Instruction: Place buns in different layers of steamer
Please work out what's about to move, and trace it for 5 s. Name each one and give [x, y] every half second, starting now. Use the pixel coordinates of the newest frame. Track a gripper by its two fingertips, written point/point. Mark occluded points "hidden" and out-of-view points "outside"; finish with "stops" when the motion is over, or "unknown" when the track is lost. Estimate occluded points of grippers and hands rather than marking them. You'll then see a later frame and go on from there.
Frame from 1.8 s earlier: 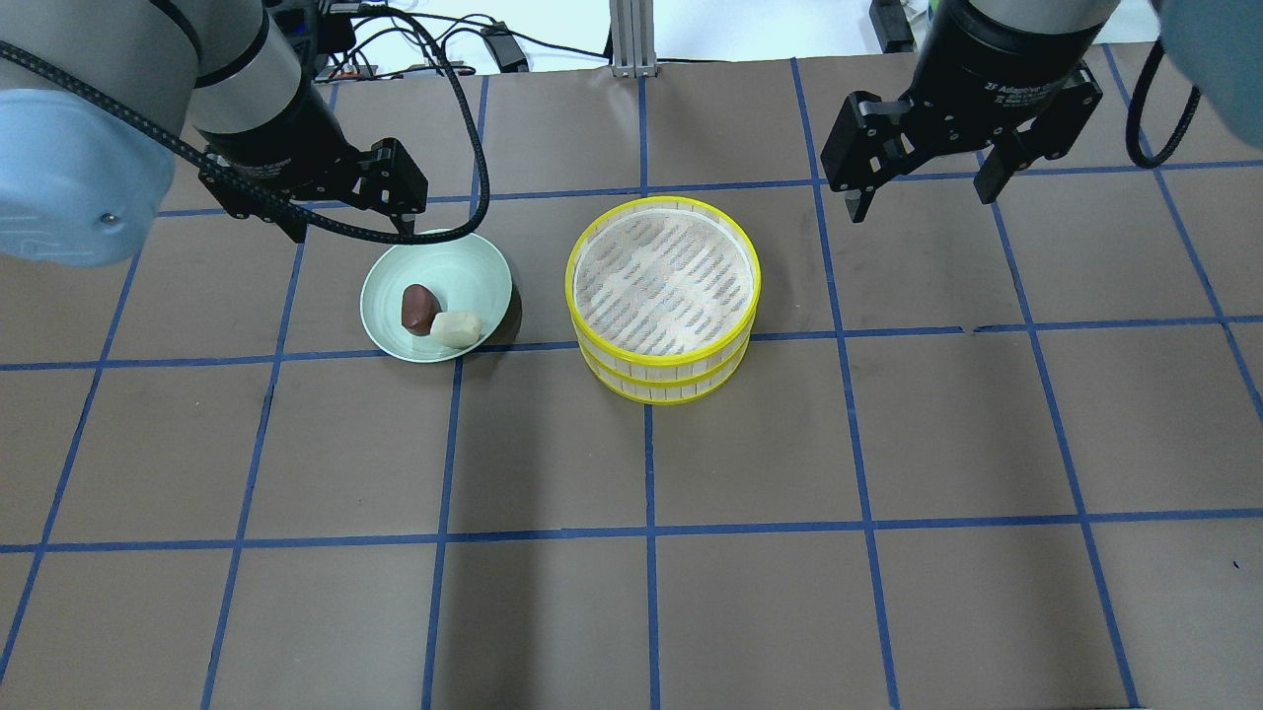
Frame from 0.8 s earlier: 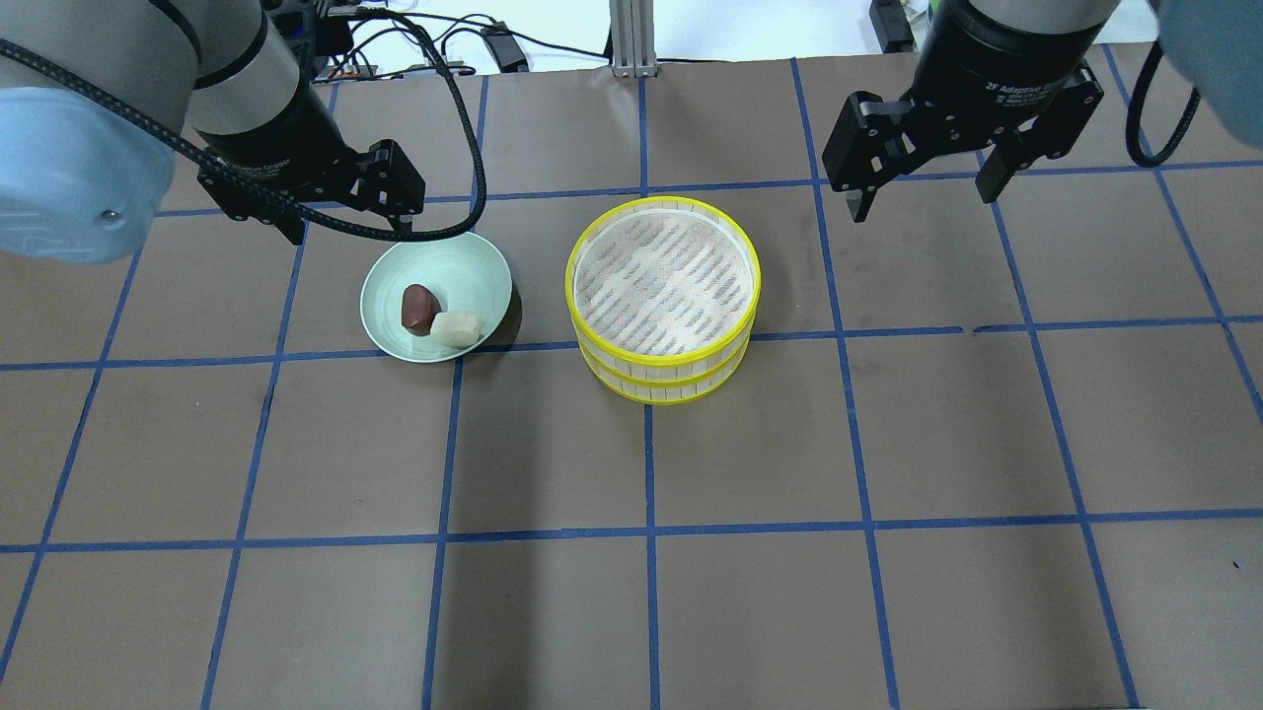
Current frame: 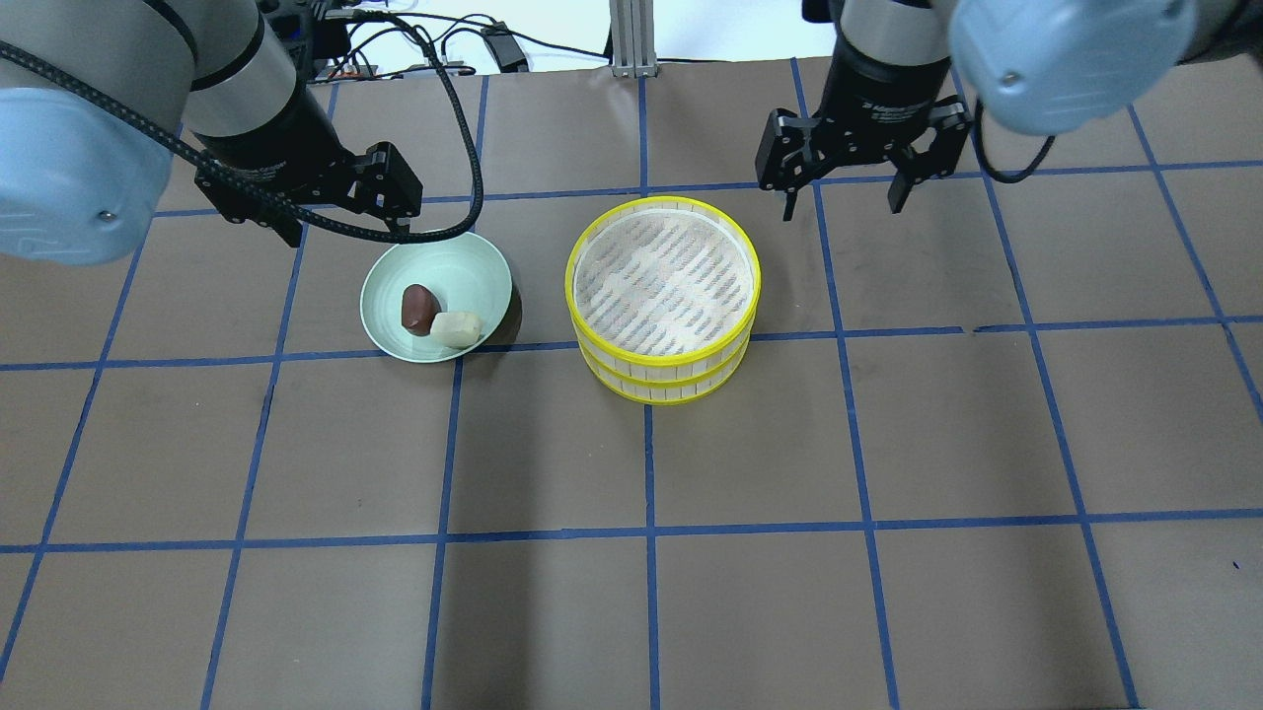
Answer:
yellow-rimmed steamer layer: [663, 290] [663, 290] [663, 290] [662, 291] [721, 290] [815, 288] [899, 286] [915, 284] [922, 272] [936, 260] [938, 262]
robot's left gripper: [305, 239]/[403, 235] [301, 236]/[400, 232] [290, 236]/[387, 228] [282, 239]/[380, 228] [293, 269]/[383, 233] [346, 296]/[416, 249] [387, 298]/[446, 252] [410, 323]/[465, 281] [419, 347]/[471, 307] [439, 346]/[477, 315] [455, 329]/[466, 320]
robot's right gripper: [792, 212]/[891, 206] [725, 249]/[801, 246] [724, 281]/[784, 279] [749, 284]/[755, 284] [796, 271]/[803, 271] [952, 252]/[960, 250] [997, 257]/[1004, 255] [1003, 247]/[1010, 245] [1013, 239]/[1020, 238] [1027, 239]/[1035, 238] [1029, 239]/[1036, 238]

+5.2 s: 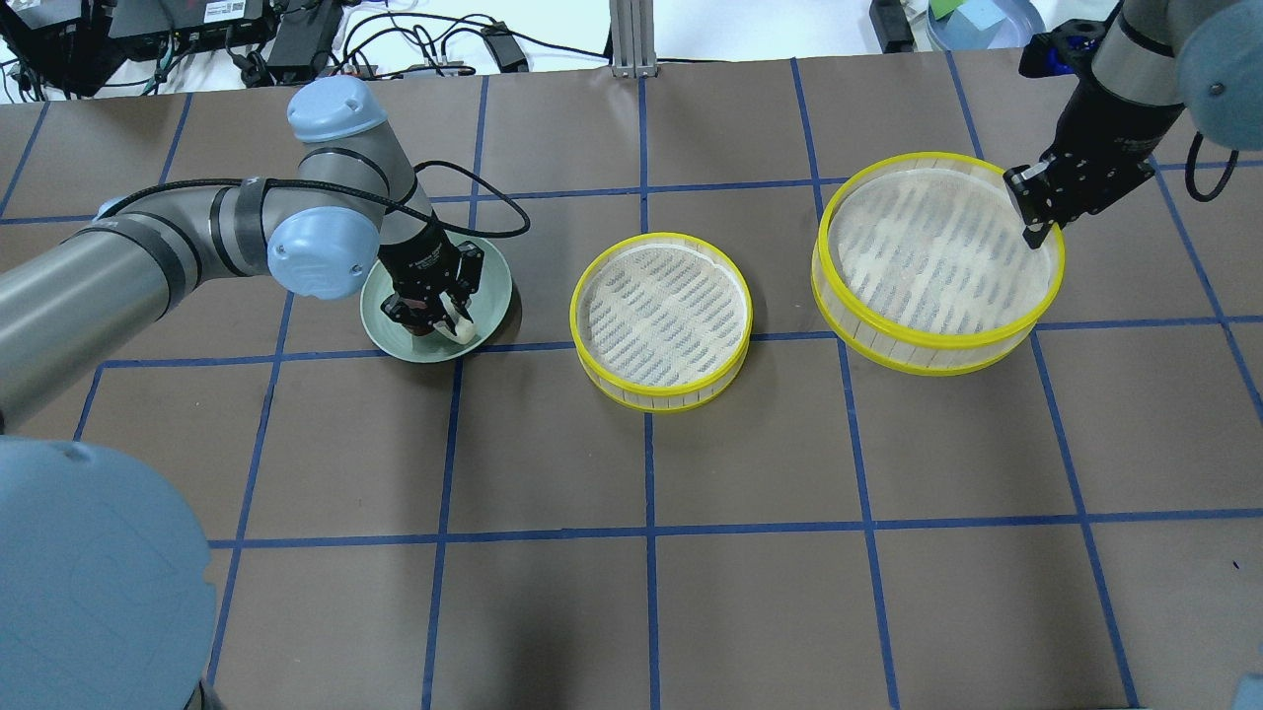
yellow-rimmed steamer layer: [939, 262] [942, 262] [944, 262] [945, 263] [941, 264] [894, 262] [809, 258] [723, 255] [672, 264] [663, 288] [660, 294]
white bun: [456, 325] [515, 306] [575, 286] [625, 282] [642, 337] [647, 362] [643, 360] [640, 358] [637, 357] hidden hidden
robot's left gripper: [452, 314]/[461, 307] [459, 244]/[467, 238] [568, 251]/[574, 247] [625, 276]/[634, 271] [634, 303]/[673, 279] [563, 261]/[633, 226] [446, 222]/[519, 201] [383, 256]/[457, 246] [382, 289]/[451, 288] [384, 300]/[448, 301] [393, 309]/[452, 306]
robot's right gripper: [1031, 238]/[1039, 237] [1035, 236]/[1042, 234] [1035, 236]/[1043, 235] [1035, 236]/[1042, 235] [1033, 238]/[1040, 237] [990, 237]/[998, 236] [831, 236]/[839, 236] [773, 244]/[780, 244] [763, 257]/[770, 257] [754, 277]/[760, 277] [751, 285]/[757, 285]

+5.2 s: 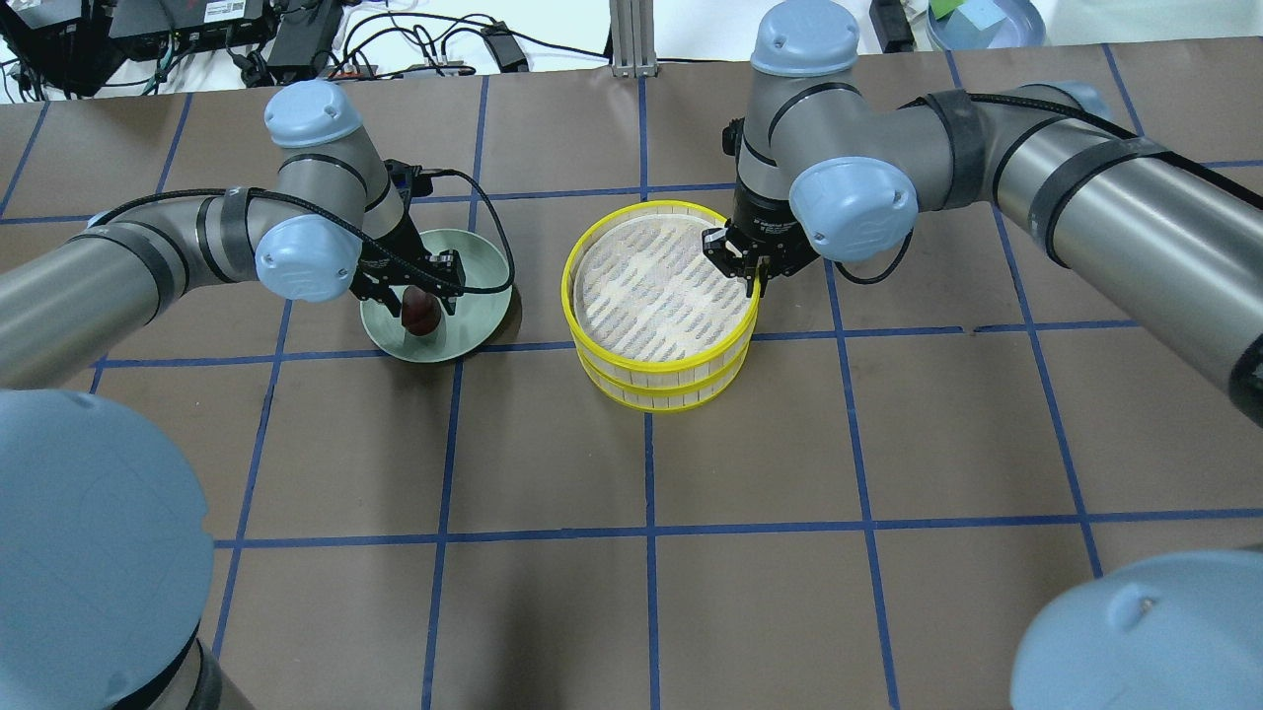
brown bun: [418, 308] [422, 309] [452, 290] [486, 269] [520, 247] [611, 263] [649, 258] [624, 299] [609, 321] stops
robot's left gripper: [398, 311]/[452, 308] [419, 311]/[435, 311] [409, 287]/[419, 286] [393, 243]/[401, 242] [488, 236]/[496, 233] [621, 258]/[629, 254] [620, 263]/[658, 247] [567, 248]/[646, 227] [481, 196]/[565, 179] [347, 185]/[443, 173] [288, 213]/[392, 209]
robot's right gripper: [750, 287]/[757, 287] [749, 289]/[756, 289] [748, 287]/[755, 287] [735, 282]/[771, 282] [745, 225]/[832, 227] [830, 232]/[939, 224] [858, 233]/[969, 224] stops

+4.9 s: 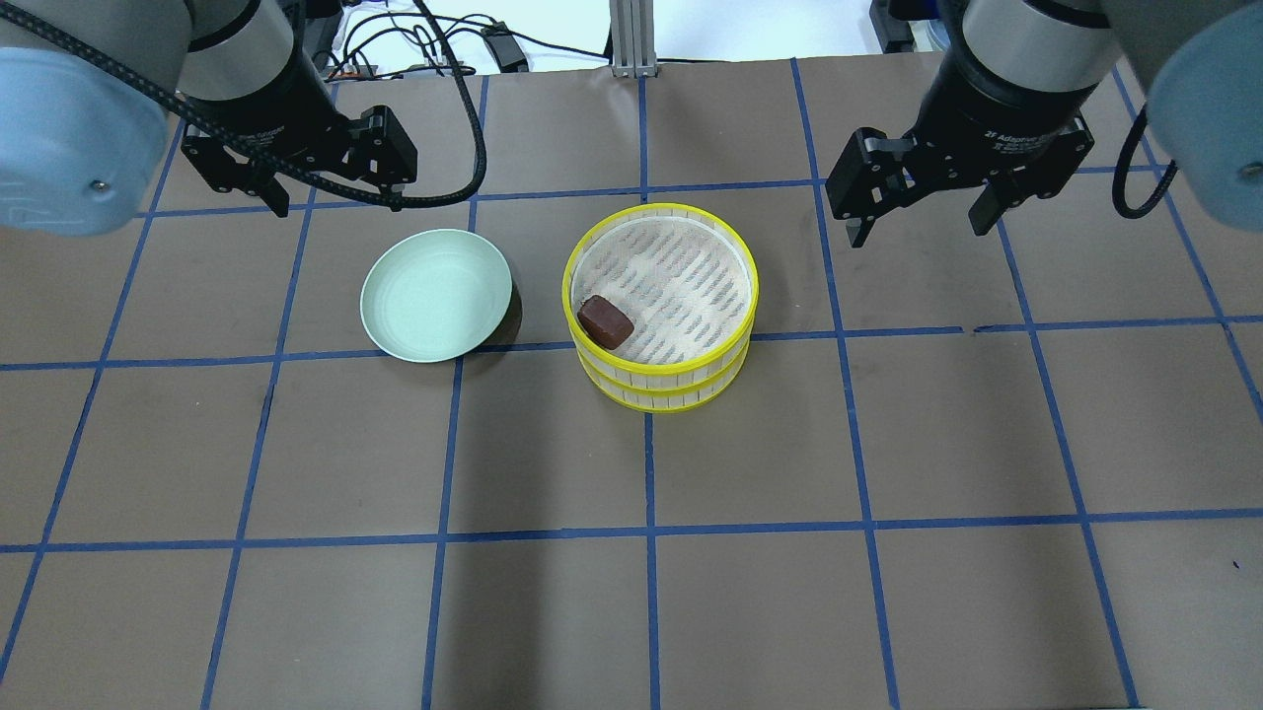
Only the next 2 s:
robot's left gripper: [293, 208]/[396, 201] [306, 245]/[409, 239] [316, 257]/[418, 248] [298, 255]/[402, 248] [298, 256]/[401, 249]

